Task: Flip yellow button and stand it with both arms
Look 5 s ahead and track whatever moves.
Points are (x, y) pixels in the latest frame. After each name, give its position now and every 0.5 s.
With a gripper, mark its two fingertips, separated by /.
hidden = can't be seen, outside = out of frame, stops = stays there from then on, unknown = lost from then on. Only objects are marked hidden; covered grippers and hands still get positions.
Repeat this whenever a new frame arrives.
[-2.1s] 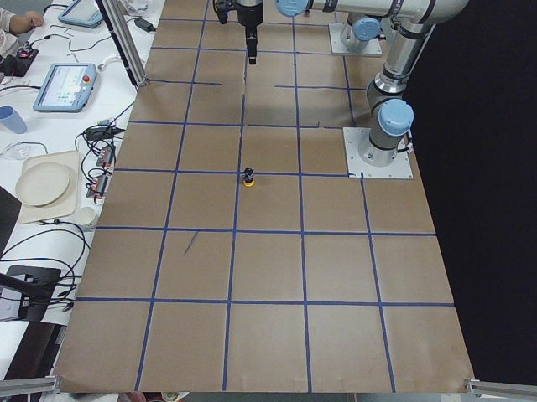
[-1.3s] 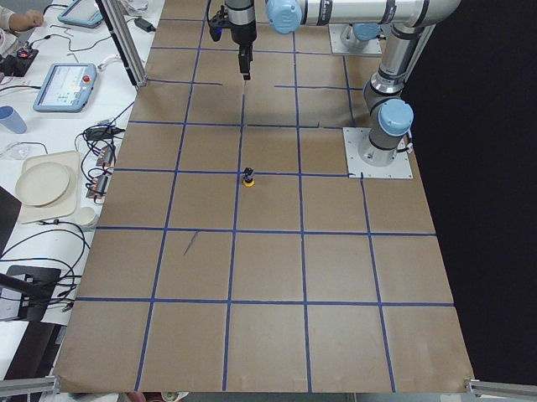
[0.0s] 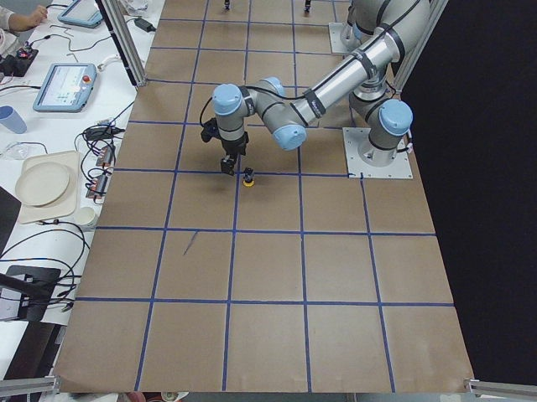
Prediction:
robot's left gripper: (233, 175)/(243, 156) (242, 182)/(252, 164) (244, 182)/(253, 165) (245, 178)/(251, 165) (244, 178)/(250, 166) (246, 182)/(252, 170) (246, 181)/(252, 170) (247, 178)/(251, 171) (249, 163)/(253, 155) (265, 123)/(267, 113) (269, 70)/(269, 59)

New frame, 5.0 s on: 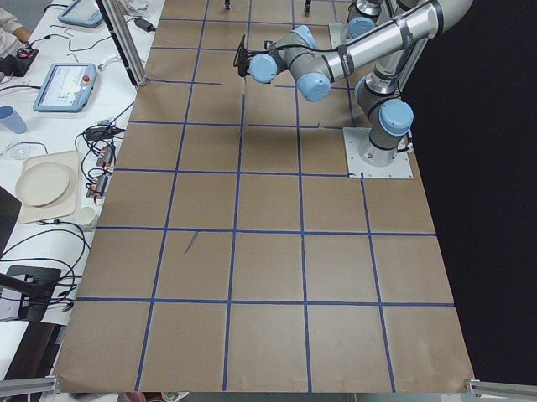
robot's left gripper: (269, 69)/(270, 58) (275, 24)/(275, 13) (279, 6)/outside outside outside outside outside outside outside outside (279, 3)/outside

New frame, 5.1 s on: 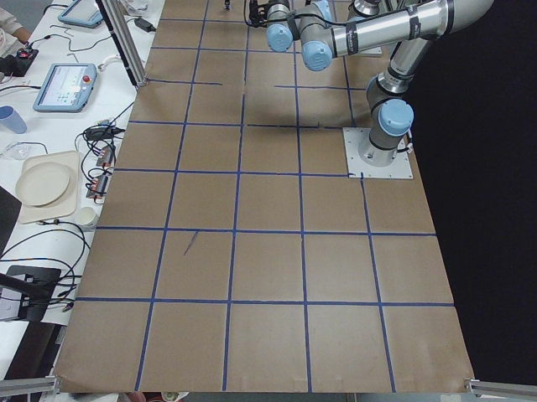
robot's left gripper: (279, 5)/outside (271, 38)/(267, 12) (269, 95)/(263, 73) (258, 109)/(254, 92) (238, 70)/(240, 54) (240, 69)/(240, 51) (241, 75)/(241, 58) (241, 73)/(241, 57) (243, 69)/(244, 53) stops

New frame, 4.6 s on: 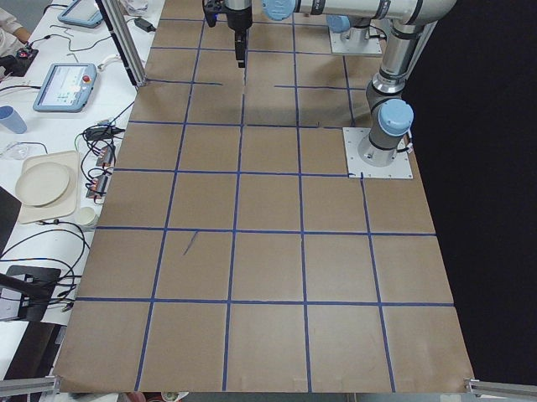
robot's right gripper: outside outside (269, 1)/outside outside outside outside outside outside outside outside outside

